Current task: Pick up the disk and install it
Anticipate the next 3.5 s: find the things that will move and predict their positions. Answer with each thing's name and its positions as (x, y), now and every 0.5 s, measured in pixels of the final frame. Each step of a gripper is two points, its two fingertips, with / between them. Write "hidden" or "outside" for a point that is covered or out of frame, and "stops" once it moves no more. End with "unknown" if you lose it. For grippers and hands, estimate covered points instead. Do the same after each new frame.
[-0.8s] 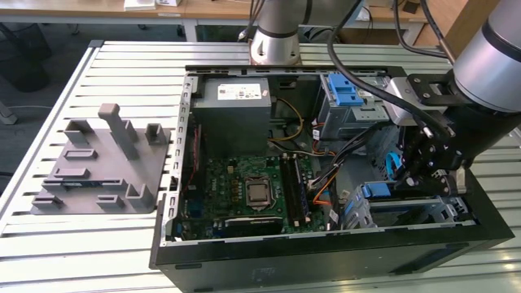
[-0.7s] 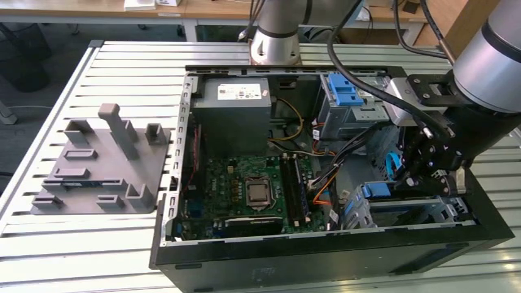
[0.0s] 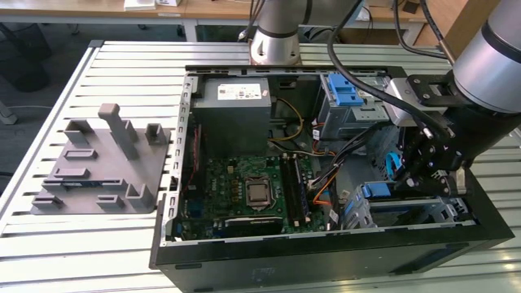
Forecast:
black robot gripper: (396, 188)/(394, 178) (396, 189)/(394, 178) (396, 189)/(394, 177) (397, 188)/(395, 176) (397, 186)/(396, 175) (400, 183)/(398, 172) stops

